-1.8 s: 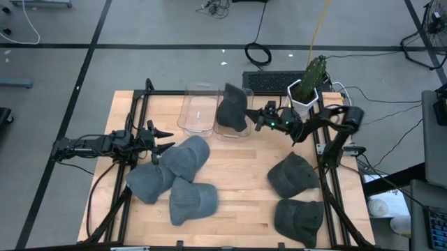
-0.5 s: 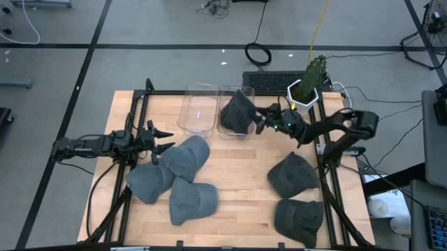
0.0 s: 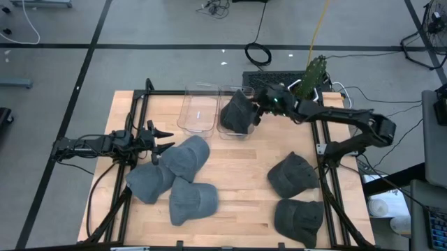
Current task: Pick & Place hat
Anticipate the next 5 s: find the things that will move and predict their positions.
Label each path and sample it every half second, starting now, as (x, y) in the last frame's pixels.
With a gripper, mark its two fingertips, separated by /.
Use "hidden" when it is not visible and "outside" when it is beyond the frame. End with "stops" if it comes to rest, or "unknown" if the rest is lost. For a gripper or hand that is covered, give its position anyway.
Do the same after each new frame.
dark grey baseball cap: (238, 112) (237, 113) (237, 113) (238, 113) (238, 113) (235, 111) (232, 115) (228, 124) (223, 133) (211, 123) (203, 110)
robot's left gripper: (174, 135)/(175, 144) (174, 135)/(175, 144) (174, 135)/(175, 144) (174, 135)/(175, 144) (174, 135)/(175, 144) (174, 135)/(175, 144) (174, 135)/(175, 144) (174, 135)/(175, 144) (170, 128)/(171, 137) (169, 121)/(169, 126) (184, 122)/(185, 130)
robot's right gripper: (247, 103)/(248, 101) (246, 104)/(246, 104) (239, 115)/(240, 113) (249, 103)/(255, 97) (245, 109)/(250, 105) (242, 109)/(242, 108) (243, 99)/(243, 99) (252, 109)/(252, 109) (242, 119)/(242, 119) (232, 115)/(232, 115) (225, 106)/(225, 106)

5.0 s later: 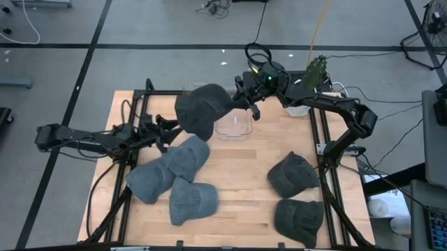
dark grey baseball cap: (203, 110) (203, 108) (202, 108) (198, 106) (187, 108) (176, 111) (186, 106) (194, 106) stops
robot's left gripper: (184, 122)/(185, 130) (189, 129)/(187, 144) (194, 124)/(194, 139) (196, 126)/(196, 127) (174, 103)/(174, 103) (179, 97)/(179, 97) (190, 92)/(190, 92) (199, 92)/(199, 92) (200, 97)/(200, 97) stops
robot's right gripper: (225, 106)/(225, 106) (226, 104)/(226, 104) (226, 104)/(226, 104) (224, 111)/(224, 111) (225, 96)/(226, 91) (226, 101)/(227, 96) (229, 109)/(230, 104) (230, 110)/(231, 106) stops

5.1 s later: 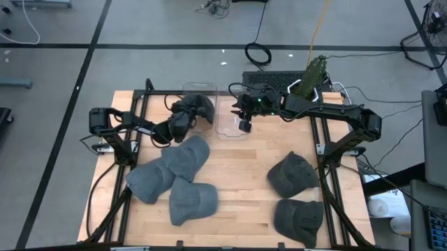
robot's left gripper: (198, 98)/(198, 98) (204, 103)/(205, 103) (204, 105)/(206, 105) (203, 104)/(212, 106) (200, 106)/(210, 109) (209, 110)/(217, 114) (209, 116)/(217, 123) (201, 117)/(209, 118) (192, 121)/(201, 122) (172, 105)/(183, 109) (164, 103)/(176, 104)

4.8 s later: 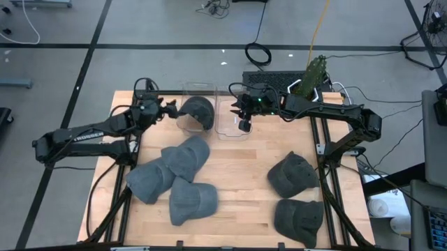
dark grey baseball cap: (197, 113) (198, 113) (199, 112) (200, 112) (200, 112) (202, 112) (205, 112) (207, 113) (200, 113) stops
clear plastic container: (197, 109) (198, 109) (198, 109) (199, 109) (199, 109) (201, 109) (204, 109) (207, 109) (198, 109) stops
clear plastic container: (234, 113) (234, 113) (234, 113) (235, 113) (236, 113) (238, 113) (241, 112) (244, 112) stops
robot's left gripper: (164, 98)/(176, 100) (174, 104)/(185, 108) (193, 115)/(194, 116) (196, 117)/(196, 117) (189, 114)/(189, 114) (187, 120)/(187, 120) (194, 116)/(194, 116) (199, 121)/(199, 121) (198, 125)/(198, 125) (197, 126)/(197, 126) (189, 112)/(189, 112)

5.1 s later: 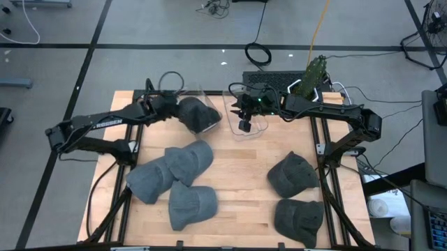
dark grey baseball cap: (199, 115) (199, 115) (203, 114) (206, 114) (206, 114) (207, 114) stops
clear plastic container: (198, 109) (198, 109) (203, 110) (206, 111) stops
robot's left gripper: (179, 106)/(179, 106) (174, 103)/(174, 103) (184, 93)/(184, 93) (190, 93)/(190, 93) (201, 95)/(201, 95) (202, 106)/(202, 106) (202, 101)/(202, 101) (201, 99)/(201, 99) (185, 123)/(185, 123) (186, 123)/(186, 127) (187, 116)/(188, 130)
robot's right gripper: (231, 112)/(232, 108) (231, 112)/(232, 107) (231, 112)/(232, 108) (232, 112)/(233, 108) (233, 113)/(234, 109) (233, 114)/(234, 110) (233, 114)/(234, 109) (244, 112)/(245, 107) (280, 150)/(279, 145) (299, 172)/(303, 169) (290, 169)/(298, 169)

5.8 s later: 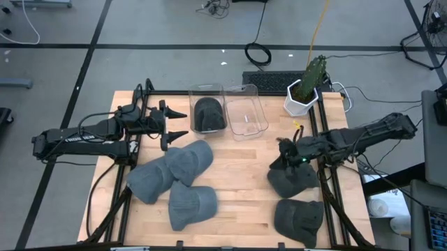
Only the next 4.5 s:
dark grey baseball cap: (293, 175) (293, 175) (286, 176) (268, 175) (256, 173) (254, 172) (251, 170) (250, 169) (245, 169) (231, 172)
robot's right gripper: (271, 168)/(271, 168) (303, 169)/(303, 169) (291, 182)/(291, 182) (265, 177)/(265, 177) (280, 168)/(281, 168) (274, 177)/(281, 177) (271, 167)/(275, 167) (272, 167)/(277, 166) (262, 169)/(267, 166) (254, 171)/(257, 169)

